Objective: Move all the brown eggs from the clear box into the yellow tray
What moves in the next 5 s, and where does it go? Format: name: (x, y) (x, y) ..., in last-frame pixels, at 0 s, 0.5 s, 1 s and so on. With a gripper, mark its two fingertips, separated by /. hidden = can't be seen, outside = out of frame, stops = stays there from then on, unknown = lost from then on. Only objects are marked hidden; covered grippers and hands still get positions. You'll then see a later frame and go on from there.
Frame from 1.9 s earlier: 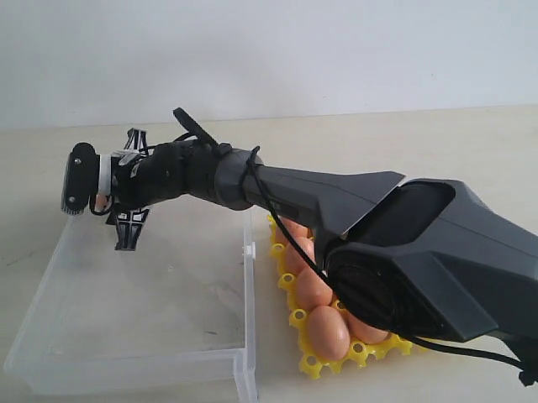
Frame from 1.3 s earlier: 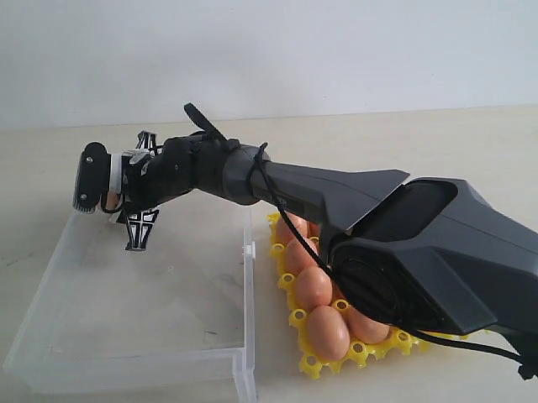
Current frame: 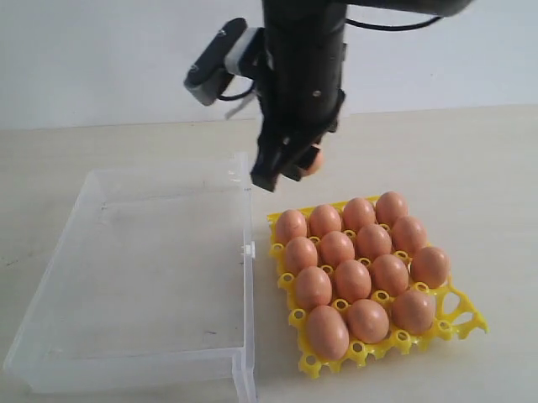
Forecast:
brown egg: (307, 160) (364, 204) (421, 248) (477, 291) (477, 295) (476, 298) (476, 300) (468, 301) (456, 303) stops
robot's right gripper: (293, 178)/(313, 144) (447, 295)/(470, 251) (488, 316)/(506, 272) (470, 311)/(479, 269) (470, 316)/(475, 273) (472, 324)/(474, 282) (475, 319)/(476, 277) (469, 321)/(472, 272) (473, 187)/(487, 164) (477, 128)/(478, 128) outside

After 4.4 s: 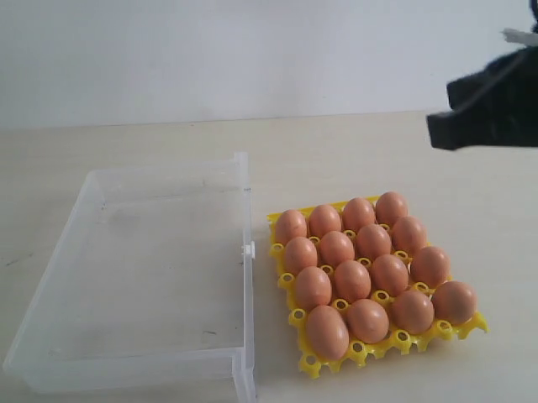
robot's right gripper: (459, 88)/(459, 88) outside outside outside outside outside outside outside stops

